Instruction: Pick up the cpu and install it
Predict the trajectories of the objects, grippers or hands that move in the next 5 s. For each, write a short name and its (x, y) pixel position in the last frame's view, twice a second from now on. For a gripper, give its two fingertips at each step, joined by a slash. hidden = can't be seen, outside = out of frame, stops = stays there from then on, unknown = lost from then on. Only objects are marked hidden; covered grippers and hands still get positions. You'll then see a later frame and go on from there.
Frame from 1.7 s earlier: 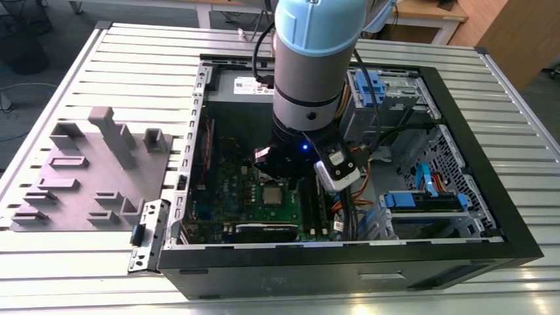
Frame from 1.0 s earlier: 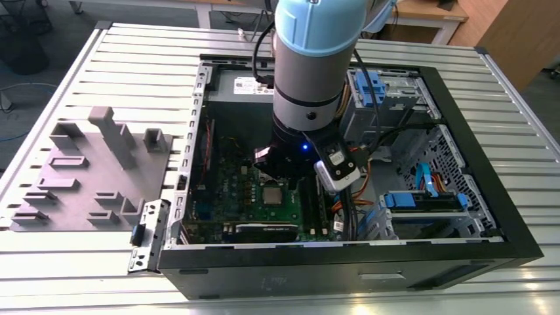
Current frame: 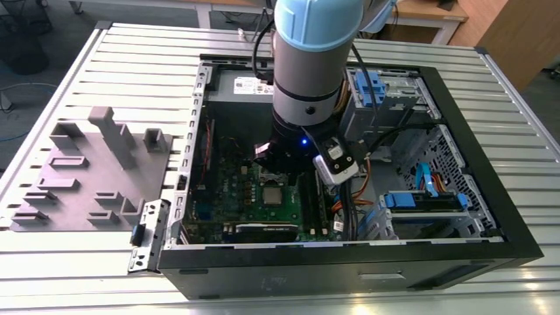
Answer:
gripper: (295, 184)/(295, 184) (294, 179)/(294, 179) (294, 179)/(294, 179) (294, 180)/(294, 180) (294, 180)/(294, 180) (294, 180)/(294, 180) (294, 180)/(294, 180) (294, 179)/(294, 179) (294, 176)/(293, 176) stops

